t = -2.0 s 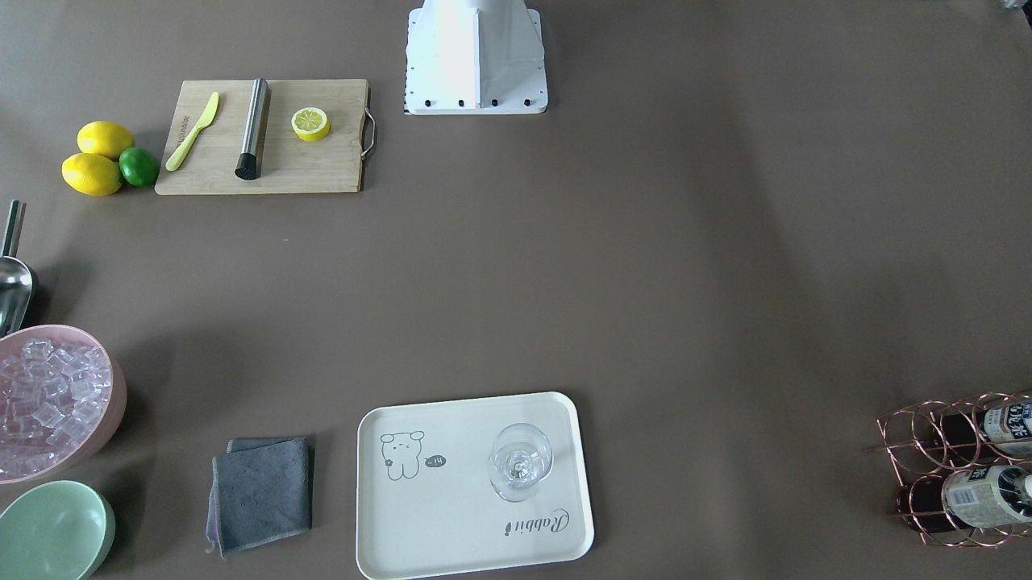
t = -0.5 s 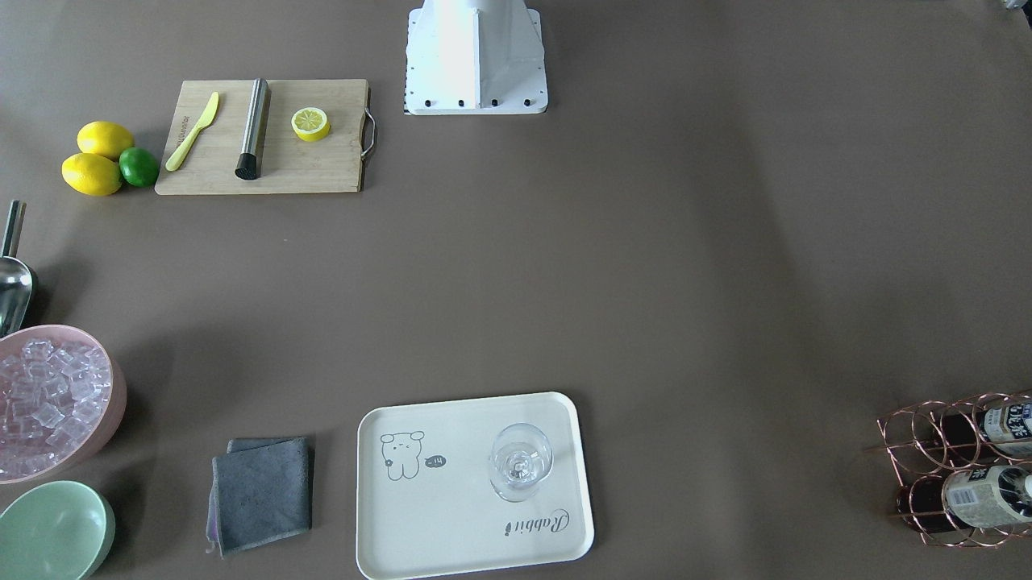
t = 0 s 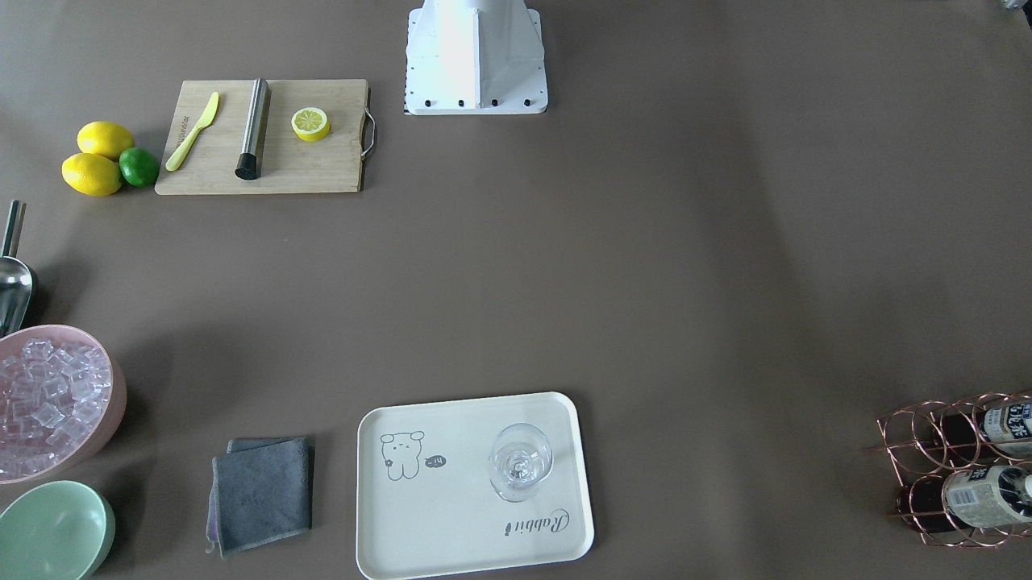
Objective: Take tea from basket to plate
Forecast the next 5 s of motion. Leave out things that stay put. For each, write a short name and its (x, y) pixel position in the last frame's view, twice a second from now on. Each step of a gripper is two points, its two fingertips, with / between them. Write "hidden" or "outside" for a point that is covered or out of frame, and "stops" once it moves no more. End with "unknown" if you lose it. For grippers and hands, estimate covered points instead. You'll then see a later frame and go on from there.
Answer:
robot's right gripper: outside outside outside outside outside (63, 261)/outside (140, 262)/(76, 301) (185, 270)/(129, 321) (181, 283)/(128, 340) (203, 275)/(150, 334) (260, 248)/(217, 308)

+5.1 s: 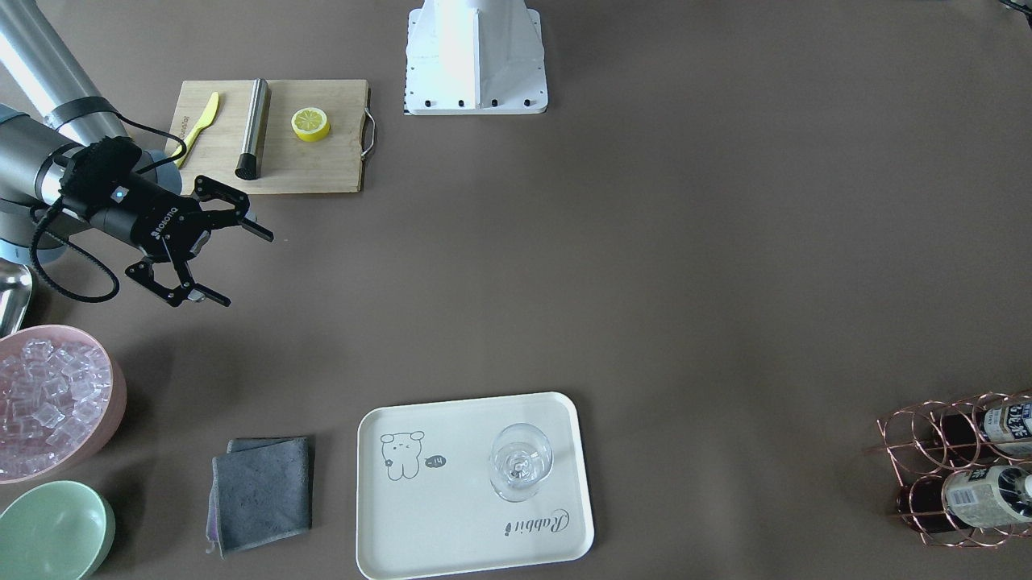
copper wire basket: (972, 469) (975, 458) (977, 447) (951, 412) (857, 320) (759, 253) (654, 224) (548, 196) (499, 198) (489, 207) (487, 209)
tea bottle with white cap: (972, 498) (975, 492) (977, 486) (945, 452) (830, 353) (717, 282) (607, 252) (496, 223) (444, 224) (431, 232) (427, 235)
tea bottle with white cap: (993, 430) (999, 419) (1004, 409) (978, 373) (877, 280) (772, 214) (664, 190) (555, 165) (505, 168) (492, 176) (488, 179)
tea bottle with white cap: hidden hidden hidden hidden hidden (846, 282) (731, 252) (617, 223) (566, 223) (554, 229) (551, 230)
robot's left gripper: outside outside outside outside (971, 202)/(983, 216) (748, 147)/(753, 160) (606, 124)/(608, 136) (539, 123)/(541, 135) (502, 126)/(503, 137) (487, 138)/(488, 150) (485, 138)/(487, 149)
robot's right gripper: (271, 241)/(231, 300) (272, 230)/(233, 289) (270, 230)/(231, 289) (291, 226)/(256, 285) (297, 224)/(264, 283) (298, 224)/(265, 282) (300, 222)/(268, 280) (302, 221)/(271, 279) (303, 222)/(273, 279) (306, 207)/(277, 261) (337, 199)/(317, 253)

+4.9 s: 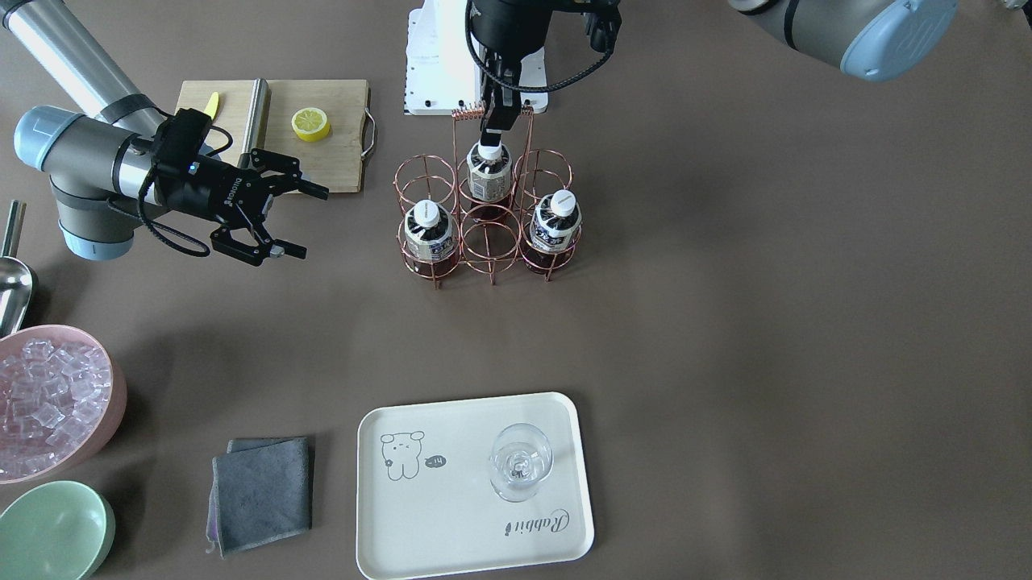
tea bottle with white cap: (427, 235) (427, 235) (426, 234) (426, 234) (425, 233) (425, 233) (424, 232) (421, 223) (413, 204) (377, 266) (323, 382)
robot's right gripper: (327, 198)/(306, 252) (367, 203)/(349, 258) (402, 195)/(384, 255) (421, 176)/(405, 239) (437, 175)/(426, 227) (440, 189)/(432, 224) (438, 200)/(433, 223) (431, 194)/(425, 218) (421, 152)/(413, 180) (358, 177)/(344, 208) (313, 375)/(288, 405)

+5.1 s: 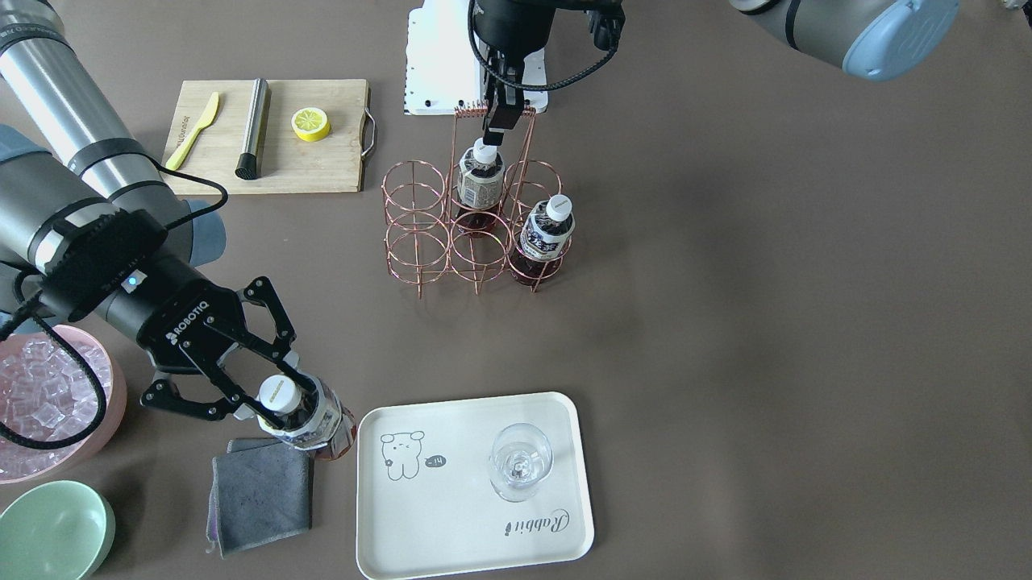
copper wire basket: (474, 217) (474, 217) (474, 217) (474, 217) (474, 217) (474, 217) (474, 217) (474, 217) (478, 213) (550, 217) (662, 237)
tea bottle with white cap: (308, 414) (340, 480) (379, 479) (394, 469) (409, 458) (412, 459) stops
tea bottle with white cap: (479, 182) (479, 182) (479, 182) (479, 182) (479, 182) (479, 182) (479, 182) (480, 182) (486, 179) (559, 183) (672, 203)
tea bottle with white cap: (542, 237) (542, 237) (542, 237) (542, 237) (542, 237) (542, 237) (542, 237) (543, 237) (549, 240) (627, 248) (745, 272)
robot's left gripper: (488, 138)/(489, 149) (489, 138)/(490, 150) (491, 139)/(492, 151) (491, 140)/(492, 151) (491, 140)/(493, 152) (491, 140)/(493, 152) (492, 141)/(493, 152) (491, 139)/(492, 151) (503, 136)/(505, 147) (572, 121)/(576, 134) (720, 146)/(726, 160)
robot's right gripper: (311, 414)/(284, 442) (346, 472)/(318, 495) (391, 463)/(363, 484) (412, 449)/(385, 468) (419, 440)/(393, 459) (419, 434)/(394, 453) (433, 413)/(380, 454) (423, 404)/(355, 462) (382, 391)/(323, 458) (345, 406)/(286, 472) (316, 365)/(258, 425)

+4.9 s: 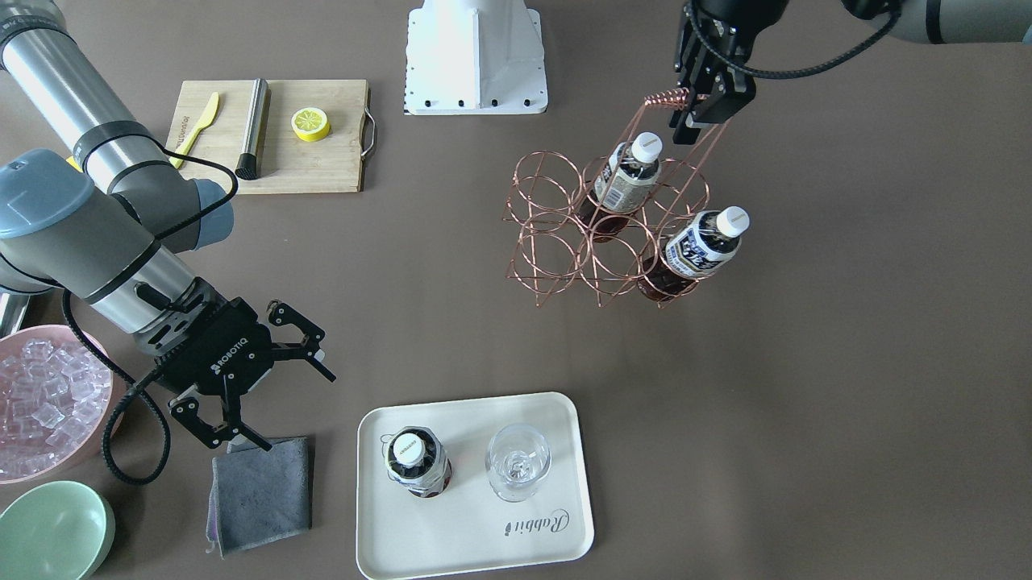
copper wire basket: (609, 221) (809, 284) (912, 334) (963, 377) (1000, 417) (994, 432) (989, 438) (981, 441) stops
tea bottle with white cap: (619, 187) (821, 248) (926, 299) (980, 345) (1020, 389) (1016, 405) (1013, 410) (1006, 411) (1006, 405) stops
tea bottle with white cap: (692, 255) (896, 320) hidden hidden hidden hidden hidden hidden hidden hidden hidden
robot's left gripper: (672, 133)/(677, 146) (914, 192)/(921, 207) outside outside outside outside outside outside outside outside outside
robot's right gripper: (330, 382)/(272, 445) (237, 318)/(176, 369) (108, 252)/(44, 284) outside outside outside outside outside outside outside outside

